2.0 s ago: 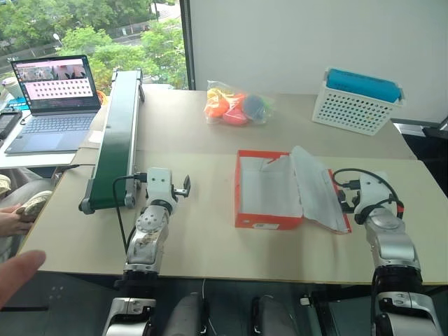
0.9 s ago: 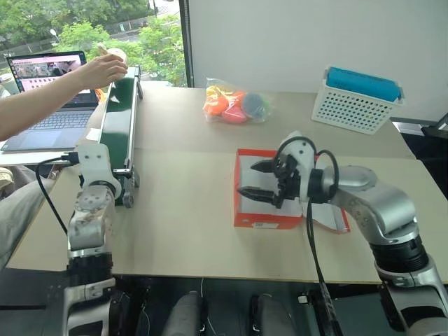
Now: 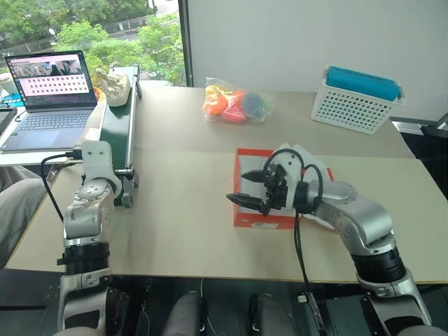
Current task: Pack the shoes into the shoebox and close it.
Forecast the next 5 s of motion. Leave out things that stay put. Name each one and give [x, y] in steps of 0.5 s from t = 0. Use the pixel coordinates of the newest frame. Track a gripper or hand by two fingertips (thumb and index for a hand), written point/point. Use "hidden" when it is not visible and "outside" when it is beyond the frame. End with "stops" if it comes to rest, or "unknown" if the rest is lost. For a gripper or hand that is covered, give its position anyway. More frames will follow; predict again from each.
cream perforated shoe: [116, 87] [112, 103] [109, 122] [105, 141] [110, 150] [159, 141] [221, 132] [224, 132] [241, 135] [281, 136] [283, 190]
left gripper: [93, 155]/[131, 155] [90, 154]/[127, 155] [88, 154]/[125, 154] [86, 154]/[123, 154] [94, 153]/[123, 153] [144, 147]/[172, 151] [204, 144]/[232, 152] [206, 145]/[234, 153] [206, 152]/[233, 163] [204, 167]/[227, 181] [208, 167]/[231, 181]
right gripper: [226, 195]/[241, 176] [232, 199]/[248, 181] [233, 197]/[249, 179] [234, 196]/[250, 178] [236, 191]/[252, 174] [234, 162]/[246, 155] [231, 125]/[236, 131] [236, 130]/[240, 135] [255, 132]/[259, 137] [298, 127]/[301, 132] [294, 179]/[298, 174]

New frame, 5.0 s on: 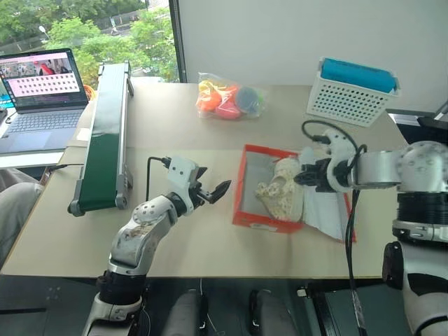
cream perforated shoe: hidden hidden hidden [93, 52] [116, 67] [117, 81] [114, 98] [111, 116] [108, 138] [109, 148] [147, 145]
red shoebox with hinged lid: [283, 191] [294, 190] [286, 194] stops
left gripper: [208, 167]/[231, 181] [202, 165]/[227, 178] [203, 162]/[228, 175] [77, 150]/[115, 144] [95, 158]/[132, 160] [91, 158]/[129, 159] [92, 158]/[130, 159] [93, 158]/[131, 159] [91, 156]/[127, 157] [93, 153]/[124, 155] [131, 149]/[157, 154]
right gripper: [294, 179]/[298, 174] [281, 186]/[286, 181] [274, 146]/[281, 144] [242, 175]/[254, 157] [229, 207]/[244, 183] [227, 201]/[243, 180] [228, 200]/[244, 179] [227, 200]/[244, 180] [228, 196]/[246, 177] [231, 188]/[250, 170] [233, 171]/[247, 166]
human hand: outside outside outside [87, 57]/[104, 61] [107, 59]/[121, 60] [6, 120]/[18, 136] outside outside outside outside outside

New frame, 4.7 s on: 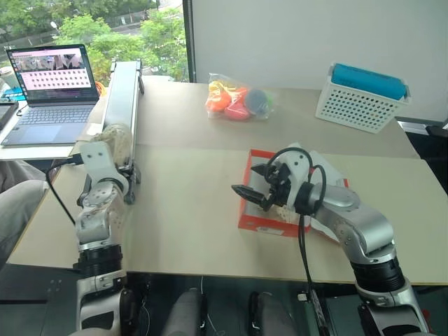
cream perforated shoe: [283, 197] [281, 196] [280, 195] [280, 195] [280, 195] [280, 195] [279, 195] [277, 194] [275, 193] stops
cream perforated shoe: [115, 147] [168, 144] [221, 141] [229, 141] [231, 140] [231, 140] [242, 128] [253, 114] [260, 153] [256, 177] [249, 188]
red shoebox with hinged lid: [288, 195] [286, 194] [284, 193] [284, 193] [284, 193] [284, 193] [283, 193] [282, 193] [280, 192] stops
left gripper: [98, 150]/[129, 152] [152, 148]/[176, 155] [206, 146]/[224, 158] [213, 145]/[231, 158] [213, 143]/[232, 159] [212, 141]/[233, 161] [203, 154]/[227, 173] [203, 168]/[224, 190] [206, 175]/[223, 198] stops
right gripper: [232, 186]/[251, 168] [233, 161]/[244, 165] [235, 135]/[238, 162] [235, 131]/[236, 157] [235, 136]/[237, 156] [235, 140]/[237, 154] [245, 126]/[248, 134] [252, 111]/[256, 110] [256, 148]/[261, 143] [250, 175]/[255, 171] [240, 189]/[245, 185]

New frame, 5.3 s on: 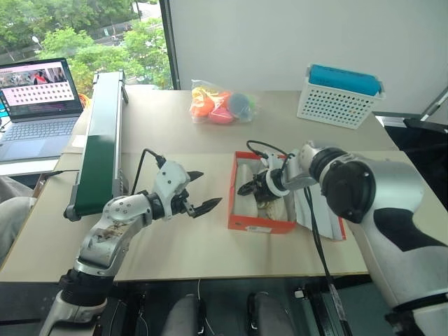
cream perforated shoe: [272, 195] [273, 193] [273, 194] [272, 196] [270, 197] [283, 188] [283, 180] [283, 174] hidden hidden hidden
cream perforated shoe: [247, 191] [249, 188] [249, 188] [248, 190] [249, 192] [260, 190] [261, 186] [261, 182] hidden hidden hidden
red shoebox with hinged lid: [276, 193] [278, 192] [277, 192] [274, 194] [272, 196] [283, 188] [286, 177] [288, 165] [262, 169] stops
left gripper: [204, 174]/[223, 197] [209, 171]/[226, 196] [218, 171]/[233, 197] [226, 172]/[241, 199] [224, 173]/[239, 200] [226, 173]/[241, 200] [226, 173]/[241, 200] [226, 173]/[241, 200] [225, 172]/[241, 198] [225, 171]/[240, 197] [220, 167]/[237, 192]
right gripper: [237, 193]/[242, 189] [265, 161]/[269, 158] [290, 203]/[294, 200] [306, 265]/[309, 261] [294, 239]/[297, 236] [318, 204]/[322, 201] [333, 186]/[338, 182] [349, 164]/[354, 161] [300, 162]/[303, 160] [271, 165]/[274, 162] [260, 171]/[263, 169]

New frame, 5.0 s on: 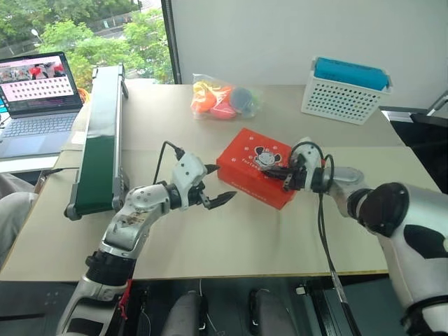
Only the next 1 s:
left gripper: [220, 167]/[237, 192] [200, 154]/[222, 173] [132, 164]/[170, 164]
right gripper: [260, 171]/[263, 169] [281, 143]/[285, 140] [351, 158]/[359, 139]

